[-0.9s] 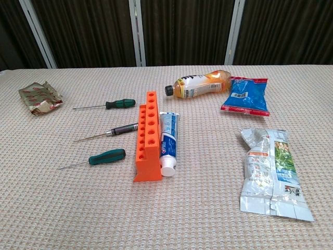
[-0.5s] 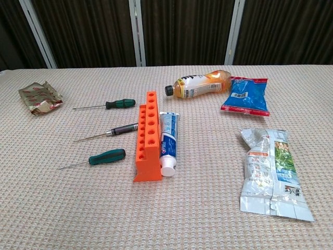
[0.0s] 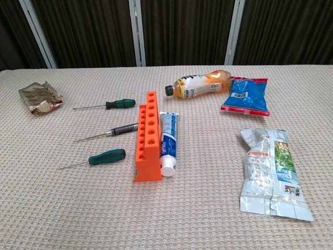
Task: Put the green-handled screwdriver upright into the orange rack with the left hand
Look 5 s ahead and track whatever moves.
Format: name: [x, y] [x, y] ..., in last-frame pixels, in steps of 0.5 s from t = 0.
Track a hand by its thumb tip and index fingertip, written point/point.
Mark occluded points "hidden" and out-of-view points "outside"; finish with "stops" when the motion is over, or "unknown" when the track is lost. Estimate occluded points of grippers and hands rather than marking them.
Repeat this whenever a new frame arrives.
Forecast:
green-handled screwdriver: [111, 105] [111, 105] [111, 105] [111, 105] [111, 105] [111, 105] [111, 105] [111, 105] [113, 101] [120, 79] [114, 51]
left hand: outside outside outside [78, 101]/[91, 83] [103, 98]/[111, 87] [115, 102]/[120, 93] [122, 105]/[126, 98] [125, 108]/[127, 101] [127, 103]/[129, 96] [129, 74]/[130, 65] [114, 33]/[114, 24]

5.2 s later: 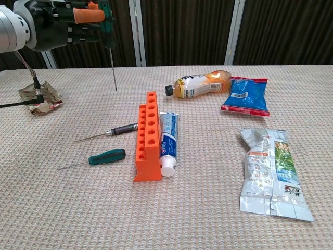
green-handled screwdriver: [109, 40] [133, 41] [146, 53] [144, 56] [146, 62] [146, 73] [142, 82] [142, 92] [146, 98] [145, 104] [147, 110]
left hand: [104, 16]/[105, 8] [124, 10]/[132, 9] [139, 24]/[149, 24] [138, 28]/[149, 27] [141, 35]/[151, 33] [140, 48]/[152, 44] [135, 59]/[148, 52] [137, 69]/[148, 62] [140, 76]/[151, 69] [139, 83]/[150, 75] [139, 91]/[150, 81]

